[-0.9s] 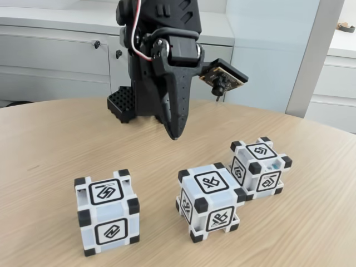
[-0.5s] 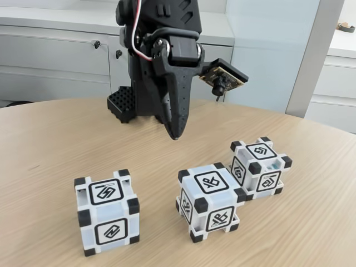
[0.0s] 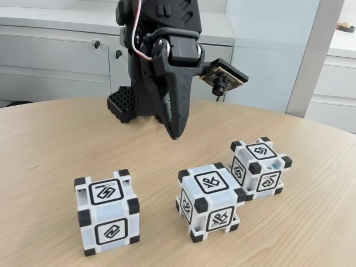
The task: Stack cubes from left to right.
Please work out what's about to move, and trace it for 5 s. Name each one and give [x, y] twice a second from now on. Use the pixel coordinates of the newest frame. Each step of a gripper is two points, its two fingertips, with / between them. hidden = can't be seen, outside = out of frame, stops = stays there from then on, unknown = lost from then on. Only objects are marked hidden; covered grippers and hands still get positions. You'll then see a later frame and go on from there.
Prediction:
white cube with black corners and teal recess: [260, 168] [260, 168] [260, 168] [260, 168] [260, 168] [260, 168] [251, 161] [280, 119] [209, 107] [124, 124] [105, 149]
black robot gripper: [176, 139]/[173, 137] [176, 139]/[173, 137] [182, 111]/[179, 109] [189, 140]/[188, 136] [279, 155]/[239, 131] [290, 178]/[237, 140] [257, 186]/[226, 149] [294, 140]/[249, 124] [207, 130]/[188, 115] [107, 148]/[114, 129] [84, 179]/[97, 153]

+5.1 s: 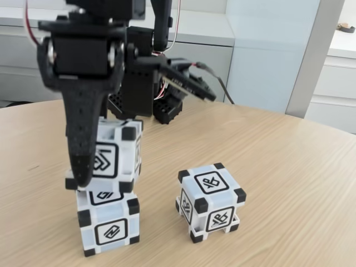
white cube with black corners and teal recess: [105, 155] [107, 156] [97, 173] stops
pale blue and white cube with black corners: [211, 201] [211, 201] [211, 201] [211, 201] [208, 195] [200, 182] [192, 123] [127, 56] [89, 71] [81, 71] [85, 110]
black robot gripper: [82, 185]/[96, 159] [88, 187]/[97, 159] [87, 191]/[96, 157] [208, 161]/[168, 142] [261, 162]/[205, 144] [211, 210]/[192, 171] [208, 139]/[183, 121] [130, 66]/[132, 63] [89, 87]/[97, 80] [78, 95]/[92, 83] [83, 135]/[93, 115]

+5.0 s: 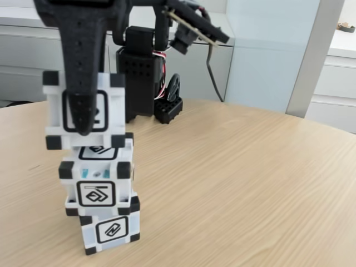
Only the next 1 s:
pale blue and white cube with black corners: [85, 110] [83, 128] [83, 128]
black robot gripper: [83, 135]/[93, 115] [93, 65]/[98, 52] [194, 49]/[188, 45]

